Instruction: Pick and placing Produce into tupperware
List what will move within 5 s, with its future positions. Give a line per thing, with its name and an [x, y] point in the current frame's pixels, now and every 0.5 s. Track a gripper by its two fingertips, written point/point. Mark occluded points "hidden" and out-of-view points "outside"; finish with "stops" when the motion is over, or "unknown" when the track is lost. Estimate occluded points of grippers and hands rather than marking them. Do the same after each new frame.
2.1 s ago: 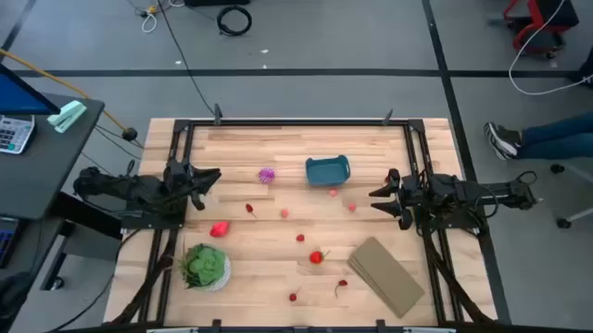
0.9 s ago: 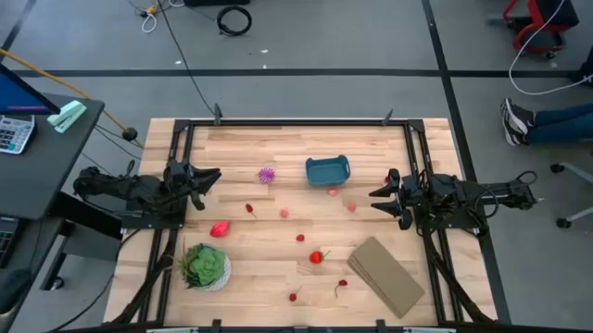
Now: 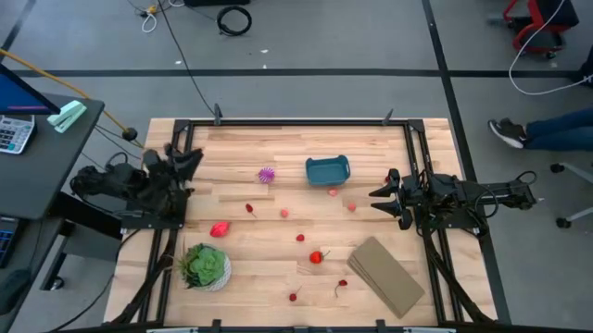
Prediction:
robot's left gripper: [200, 148]/[201, 152] [195, 120]/[198, 126] [184, 98]/[188, 105] [189, 100]/[192, 106] [191, 103]/[195, 108] [198, 109]/[202, 115] [204, 112]/[207, 117] [212, 116]/[214, 120] stops
robot's right gripper: [370, 205]/[368, 195] [370, 203]/[368, 193] [375, 177]/[372, 175] [394, 161]/[391, 156] [373, 188]/[374, 177] [377, 200]/[376, 190] [384, 191]/[384, 182] [385, 190]/[385, 181] [383, 186]/[384, 177] [382, 183]/[382, 178] [379, 178]/[379, 178]

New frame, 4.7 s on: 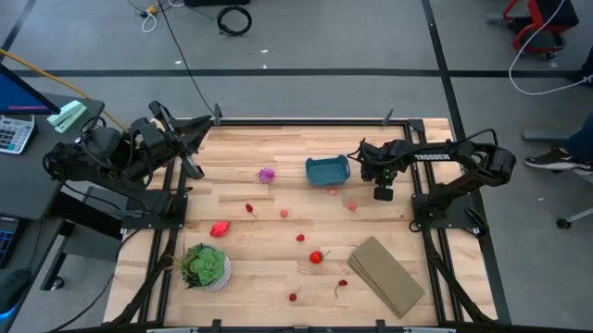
robot's right gripper: [382, 181]/[382, 181] [366, 163]/[366, 163] [303, 144]/[303, 144] [306, 160]/[306, 160] [310, 167]/[310, 167] [310, 173]/[312, 171] [329, 171]/[331, 168] [350, 182]/[350, 178] [353, 209]/[356, 200] [347, 219]/[353, 209] [347, 210]/[352, 201]

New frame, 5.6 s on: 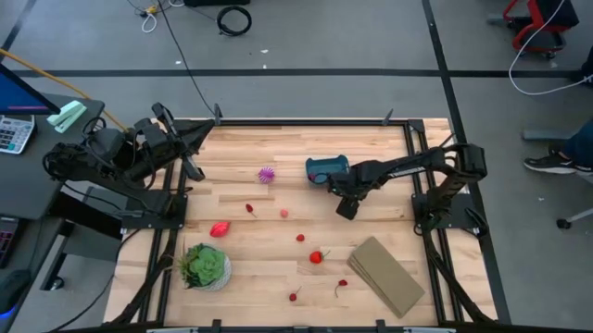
robot's right gripper: [350, 202]/[355, 192] [352, 198]/[357, 190] [359, 192]/[365, 182] [367, 196]/[374, 185] [363, 196]/[369, 187] [361, 193]/[363, 191] [336, 167]/[338, 165] [329, 179]/[333, 176] [330, 176]/[335, 171] [343, 201]/[349, 197] [335, 201]/[343, 198]

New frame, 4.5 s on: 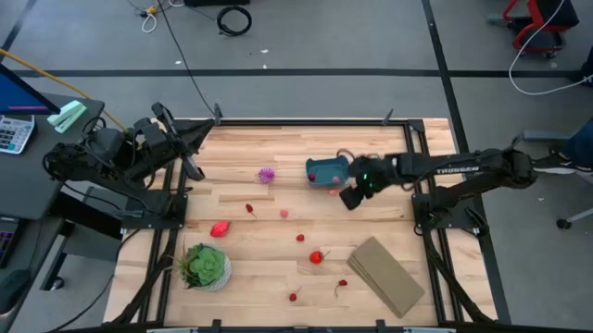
pink raspberry: [333, 191] hidden hidden hidden hidden hidden hidden hidden [340, 174] stops
robot's right gripper: [343, 201]/[349, 197] [335, 201]/[343, 198] [328, 196]/[337, 193] [330, 188]/[339, 185] [326, 194]/[331, 192] [333, 164]/[338, 160] [334, 173]/[339, 169] [331, 183]/[336, 178] [347, 219]/[345, 212] [353, 267]/[350, 255] [354, 291]/[350, 279]

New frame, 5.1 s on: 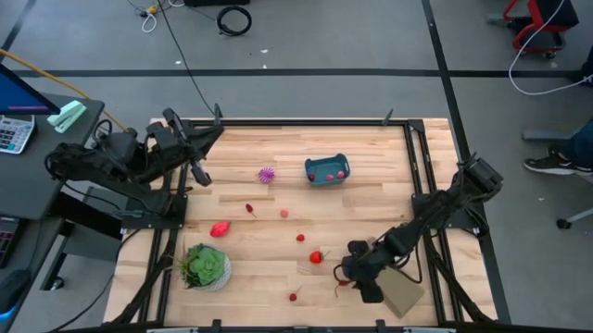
dark red berry with stem: [342, 283] [342, 283] [342, 283] hidden [328, 266] stops
robot's right gripper: [352, 288]/[349, 276] [347, 287]/[344, 275] [344, 287]/[341, 276] [343, 284]/[341, 277] [333, 268]/[333, 267] [329, 257]/[329, 256] [333, 263]/[332, 256] [325, 255]/[325, 243] [332, 269]/[330, 258] [331, 271]/[332, 259] [326, 272]/[328, 261]

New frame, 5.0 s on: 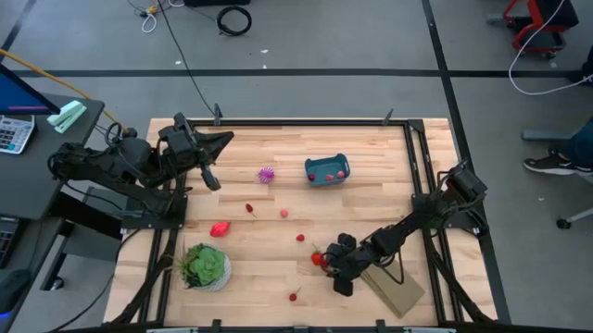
dark red berry with stem: [324, 265] [324, 263] hidden hidden [335, 165] [328, 166] stops
robot's left gripper: [233, 132]/[234, 134] [233, 132]/[234, 134] [233, 133]/[233, 133] [233, 132]/[234, 133] [233, 132]/[234, 134] [233, 132]/[234, 134] [230, 127]/[230, 127] [230, 127]/[230, 128] [238, 154]/[243, 163] [259, 215]/[261, 225] [262, 218]/[261, 231]
robot's right gripper: [326, 272]/[328, 261] [330, 262]/[331, 258] [328, 253]/[328, 252] [333, 203]/[333, 202] [337, 167]/[337, 167] [332, 171]/[336, 166] [334, 169]/[336, 165] [338, 168]/[340, 164] [333, 180]/[335, 175] [330, 186]/[332, 180] [330, 186]/[332, 180]

